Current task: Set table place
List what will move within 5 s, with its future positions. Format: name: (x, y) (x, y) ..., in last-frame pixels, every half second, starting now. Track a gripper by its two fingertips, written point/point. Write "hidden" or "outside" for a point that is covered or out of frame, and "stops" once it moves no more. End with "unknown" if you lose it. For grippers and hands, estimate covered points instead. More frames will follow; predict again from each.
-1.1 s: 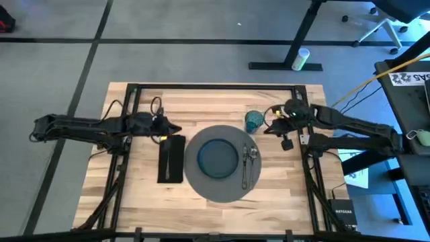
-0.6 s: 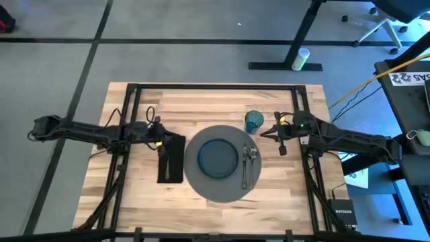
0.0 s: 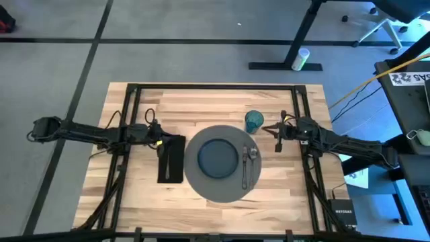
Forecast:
left gripper: (176, 136)/(175, 138) (173, 135)/(173, 137) (176, 127)/(175, 129) (176, 127)/(175, 129) (170, 126)/(170, 128) (166, 125)/(166, 127) (166, 126)/(166, 128) (166, 129)/(165, 131) stops
right gripper: (261, 127)/(261, 129) (263, 123)/(263, 125) (264, 116)/(264, 118) (270, 114)/(270, 116) (270, 116)/(270, 118) (268, 118)/(268, 120) stops

